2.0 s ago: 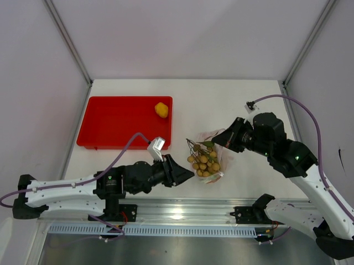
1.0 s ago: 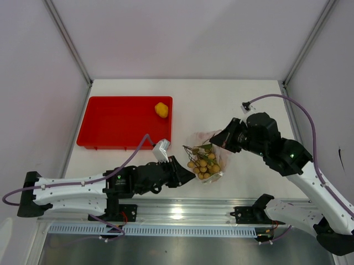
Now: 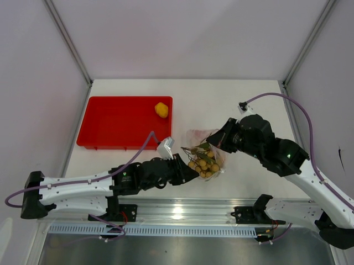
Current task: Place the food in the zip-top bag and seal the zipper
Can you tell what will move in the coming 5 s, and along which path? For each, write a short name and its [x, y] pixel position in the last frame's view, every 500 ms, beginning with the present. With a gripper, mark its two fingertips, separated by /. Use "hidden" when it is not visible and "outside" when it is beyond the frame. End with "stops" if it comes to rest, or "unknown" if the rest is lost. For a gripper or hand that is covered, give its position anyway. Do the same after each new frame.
clear zip-top bag: [206, 155] [211, 156] [217, 156] [223, 152] [218, 155] [226, 155] [219, 148] [224, 155] [216, 151] stops
longan bunch with leaves: [202, 161] [210, 153] [218, 151] [222, 156] [219, 149] [222, 158] [219, 156] [224, 163] [220, 159] [220, 159] [218, 158]
robot's left gripper: [196, 173]/[198, 173] [196, 169]/[196, 169] [208, 161]/[208, 161] [211, 168]/[211, 168] [208, 153]/[208, 153] [209, 155]/[209, 155] [189, 137]/[191, 140] [184, 159]/[193, 165] [188, 158]/[197, 164] [191, 165]/[199, 170] [191, 172]/[205, 174]
robot's right gripper: [207, 138]/[207, 138] [211, 138]/[211, 138] [224, 136]/[224, 136] [231, 144]/[231, 144] [231, 139]/[231, 139] [229, 147]/[229, 147] [232, 129]/[232, 129] [226, 141]/[226, 141] [221, 137]/[221, 137] [222, 136]/[222, 136] [226, 131]/[226, 131]

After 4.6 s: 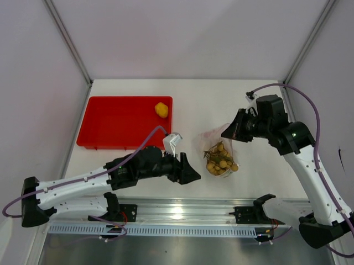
clear zip-top bag: [216, 150] [218, 149] [219, 149] [220, 148] [219, 147] [210, 144] [211, 156] [211, 160] [213, 163] stops
longan bunch with leaves: [220, 159] [217, 157] [214, 156] [210, 154] [209, 154] [203, 139] [212, 152] [211, 155] [213, 160] stops
orange carrot: hidden hidden hidden hidden hidden [201, 165] [200, 174] [203, 180] stops
green leafy vegetable: hidden hidden hidden hidden hidden [201, 159] [210, 173] [213, 178] [212, 182] stops
robot's left gripper: [190, 171]/[200, 176] [191, 170]/[206, 170] [194, 166]/[209, 162] [198, 167]/[206, 164] [202, 165]/[202, 165] [192, 147]/[192, 147] [205, 161]/[205, 161] [205, 156]/[205, 156] [206, 160]/[206, 160] stops
robot's right gripper: [222, 134]/[222, 134] [225, 131]/[225, 131] [222, 131]/[222, 131] [222, 130]/[222, 130] [219, 131]/[219, 131] [225, 127]/[225, 127] [221, 141]/[221, 141] [224, 134]/[230, 133] [222, 136]/[233, 133] [210, 151]/[218, 148] [208, 149]/[208, 149]

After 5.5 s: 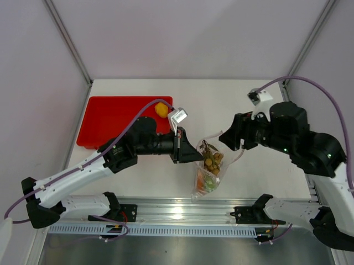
clear zip-top bag: [212, 165] [212, 165] [217, 162] [235, 149] [228, 144] [226, 142] [228, 143] [229, 143] [229, 144] [227, 147] [223, 151]
longan bunch with leaves: [212, 158] [211, 160] [216, 156] [233, 140] [228, 138] [227, 134] [228, 135] [228, 135] [227, 136] [222, 139] [221, 143]
yellow lemon-like fruit: [161, 110] [161, 110] [161, 110] [161, 110] [161, 110] [162, 110] [161, 112] [160, 115] [165, 117] [207, 137] [219, 143]
orange carrot: [200, 182] [199, 184] [206, 180] [231, 165] [227, 163] [230, 161] [234, 160] [237, 160] [238, 160] [234, 163] [228, 165]
green leafy vegetable: [209, 183] [208, 184] [216, 180] [244, 161] [233, 159] [232, 157] [234, 156] [235, 156] [235, 156] [232, 160] [228, 164]
robot's left gripper: [203, 157]/[203, 157] [205, 158]/[205, 158] [201, 153]/[206, 158] [162, 114]/[180, 116] [151, 110]/[168, 101] [152, 112]/[164, 100] [158, 121]/[168, 107] [160, 118]/[166, 109] [160, 116]/[170, 107] [204, 145]/[214, 148] [211, 145]/[225, 150]
robot's right gripper: [219, 137]/[232, 133] [233, 156]/[244, 156] [235, 150]/[235, 150] [242, 132]/[242, 132] [240, 127]/[240, 127] [240, 124]/[240, 124] [239, 124]/[239, 124] [238, 125]/[238, 125] [235, 126]/[235, 126] [229, 129]/[229, 129] [228, 133]/[228, 133]

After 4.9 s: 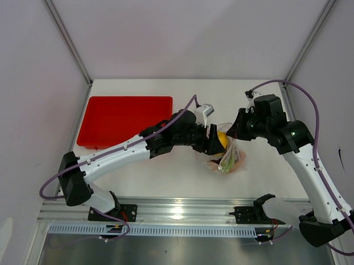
clear zip-top bag: [223, 151] [222, 152] [219, 158] [210, 159] [201, 156] [205, 148] [201, 145] [202, 145] [202, 159] [207, 190] [203, 194]
longan bunch with leaves: [221, 142] [219, 145] [215, 149] [209, 149] [203, 148] [206, 137] [201, 136] [201, 136] [195, 153] [195, 191] [192, 188]
yellow lemon-like fruit: [220, 142] [218, 156] [214, 165] [208, 167] [199, 164] [204, 153] [200, 152] [202, 151] [207, 164] [210, 192] [203, 195]
orange carrot: [228, 165] [228, 167] hidden [194, 173] [189, 171] [196, 162] hidden [194, 161] [206, 181] [222, 210] [213, 216]
green leafy vegetable: [228, 163] [225, 167] [223, 177] [207, 179] [194, 178] [202, 169] hidden [201, 168] [214, 178] [225, 201] [219, 210]
robot's left gripper: [213, 145]/[224, 150] [201, 142]/[217, 151] [194, 140]/[212, 150] [210, 145]/[210, 145] [209, 128]/[209, 128] [208, 119]/[208, 119] [206, 118]/[206, 118] [204, 118]/[204, 118] [187, 132]/[195, 133] [177, 138]/[185, 160] [205, 161]/[194, 189]
robot's right gripper: [227, 133]/[227, 133] [228, 134]/[228, 134] [225, 142]/[225, 142] [224, 146]/[232, 144] [223, 161]/[231, 156] [204, 178]/[213, 169] [198, 172]/[206, 166] [204, 166]/[206, 165] [212, 166]/[212, 166] [214, 188]/[214, 188] [212, 203]/[212, 203]

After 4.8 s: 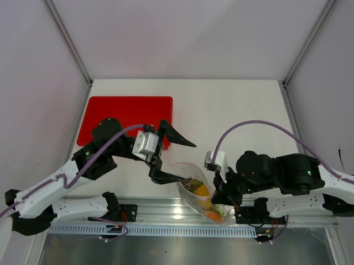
clear zip-top bag: [202, 193] [205, 195] [206, 196] [204, 197] [202, 197] [197, 194] [194, 191] [195, 191] [196, 192] [191, 190] [188, 189]
longan bunch with leaves: [192, 188] [192, 187] [192, 188] [191, 190] [186, 191] [178, 193] [176, 194] [178, 194] [180, 194] [176, 193] [172, 193]
yellow lemon-like fruit: [202, 195] [204, 196] [203, 197] [204, 195] [202, 194] [196, 192] [193, 190] [193, 191] [193, 191] [191, 192] [189, 191]
orange carrot: [213, 215] [212, 216] [211, 216] [212, 215] [210, 212] [206, 205] [206, 200] [207, 201] [207, 201] [205, 202] [203, 201]
green leafy vegetable: [219, 210] [220, 211] [219, 212] [220, 210] [219, 206] [216, 198] [214, 191] [213, 191] [211, 192] [209, 193] [206, 192]
robot's left gripper: [197, 147]/[190, 179] [211, 176]/[195, 199] [214, 180]/[200, 203] [217, 185]/[202, 207] [213, 191]/[207, 200] [206, 185]/[206, 185] [200, 181]/[200, 181] [197, 181]/[197, 181] [196, 175]/[194, 189] [213, 159]/[211, 176] [212, 169]/[212, 177]
robot's right gripper: [211, 200]/[211, 200] [212, 203]/[212, 203] [212, 203]/[212, 203] [211, 199]/[211, 199] [215, 198]/[215, 198] [219, 181]/[225, 171] [223, 178]/[230, 167] [214, 182]/[219, 174] [211, 181]/[211, 181] [205, 184]/[205, 184] [204, 182]/[204, 182]

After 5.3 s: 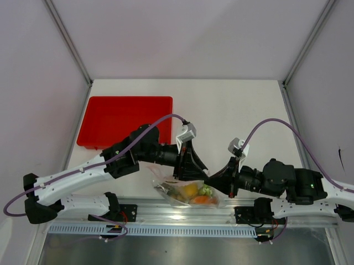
clear zip-top bag: [187, 189] [186, 189] [187, 191] [186, 191] [188, 191] [186, 192] [184, 190] [186, 191] [189, 189] [189, 192] [195, 197]
longan bunch with leaves: [172, 193] [171, 193] [173, 189] [172, 190] [174, 187] [170, 189] [170, 188] [172, 189] [176, 192] [177, 192] [181, 193]
orange carrot: [203, 200] [203, 201] [200, 202] [199, 203] [199, 198] [196, 200] [196, 200] [197, 198] [201, 197] [202, 202] [205, 204]
green leafy vegetable: [206, 191] [205, 192] [204, 194] [203, 194] [202, 187] [199, 190] [199, 187] [201, 189] [207, 189] hidden [212, 197]
robot's left gripper: [208, 171]/[209, 178] [207, 176]/[207, 176] [205, 179]/[205, 179] [204, 183]/[204, 183] [200, 172]/[200, 172] [195, 172]/[195, 172] [198, 174]/[198, 174] [198, 172]/[198, 173] [195, 170]/[196, 170] [198, 173]/[198, 176] [199, 171]/[198, 181]
robot's right gripper: [203, 180]/[203, 180] [202, 182]/[203, 180] [199, 187]/[200, 183] [196, 184]/[196, 184] [199, 171]/[199, 171] [200, 179]/[205, 169] [187, 192]/[192, 181] [191, 181]/[191, 181] [195, 181]/[196, 179] [194, 185]/[196, 178] [193, 181]/[193, 180]

